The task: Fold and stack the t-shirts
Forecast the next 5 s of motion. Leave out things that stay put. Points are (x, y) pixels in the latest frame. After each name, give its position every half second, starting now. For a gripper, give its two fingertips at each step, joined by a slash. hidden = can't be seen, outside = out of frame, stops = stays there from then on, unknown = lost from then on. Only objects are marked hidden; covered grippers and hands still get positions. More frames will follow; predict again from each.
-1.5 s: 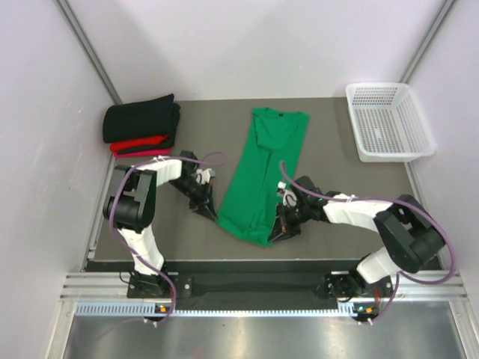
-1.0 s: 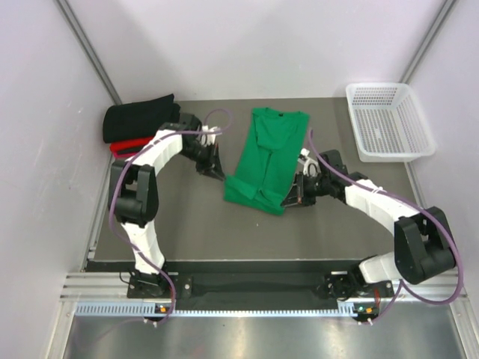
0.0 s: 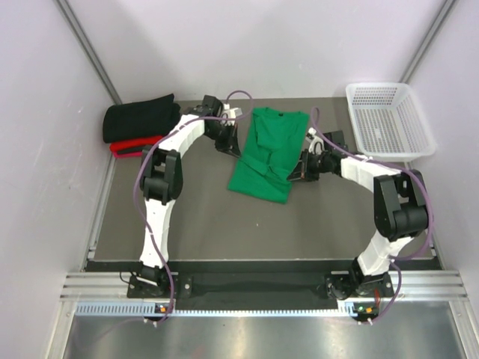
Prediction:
green t-shirt: (269, 156) (270, 155) (270, 154) (270, 154) (270, 154) (270, 154) (271, 153) (276, 153) (279, 157) (279, 151) (280, 147)
robot's left gripper: (241, 157)/(241, 157) (242, 152)/(242, 152) (234, 153)/(242, 154) (222, 187)/(232, 180) (228, 189)/(236, 182) (233, 188)/(239, 182) (239, 186)/(239, 186) (244, 168)/(244, 168) (249, 175)/(249, 175) (253, 138)/(253, 138) (231, 122)/(247, 123)
robot's right gripper: (288, 179)/(288, 179) (290, 174)/(290, 174) (296, 166)/(303, 168) (286, 204)/(293, 210) (281, 197)/(287, 202) (280, 197)/(285, 201) (283, 195)/(283, 195) (300, 183)/(300, 183) (307, 191)/(307, 191) (311, 132)/(311, 132) (304, 114)/(311, 118)

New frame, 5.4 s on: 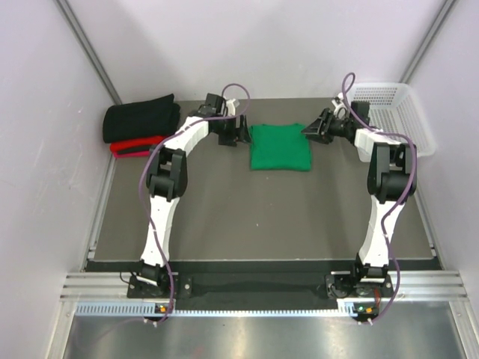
green t-shirt: (280, 147) (280, 147) (280, 148) (281, 148) (272, 149) (229, 140) (198, 126) (186, 107) (176, 91) (157, 99) (152, 115)
robot's left gripper: (237, 145)/(251, 143) (247, 145)/(256, 139) (254, 148)/(262, 142) (263, 151)/(267, 148) (261, 150)/(261, 150) (210, 138)/(210, 138) (186, 117)/(186, 117) (181, 99)/(181, 99) (168, 80)/(168, 80) (145, 85)/(145, 85) (139, 103)/(139, 103)
robot's right gripper: (302, 132)/(306, 137) (297, 144)/(302, 149) (297, 146)/(302, 150) (295, 145)/(300, 150) (297, 144)/(303, 148) (308, 140)/(314, 144) stops

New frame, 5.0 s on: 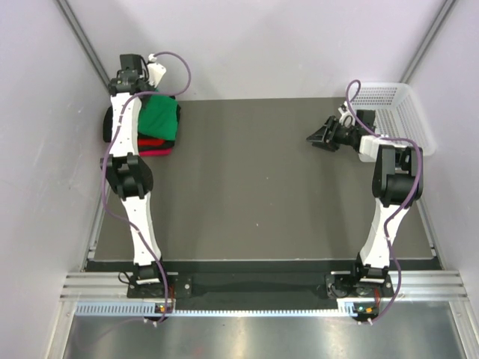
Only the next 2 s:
green t-shirt: (152, 117) (144, 115) (141, 116) stops
robot's left gripper: (137, 104)/(137, 104) (124, 104)/(124, 104) (110, 100)/(128, 112) (158, 81)/(181, 91) unknown
robot's right gripper: (306, 140)/(312, 144) (306, 142)/(311, 146) (306, 142)/(312, 147) (310, 132)/(326, 136) unknown

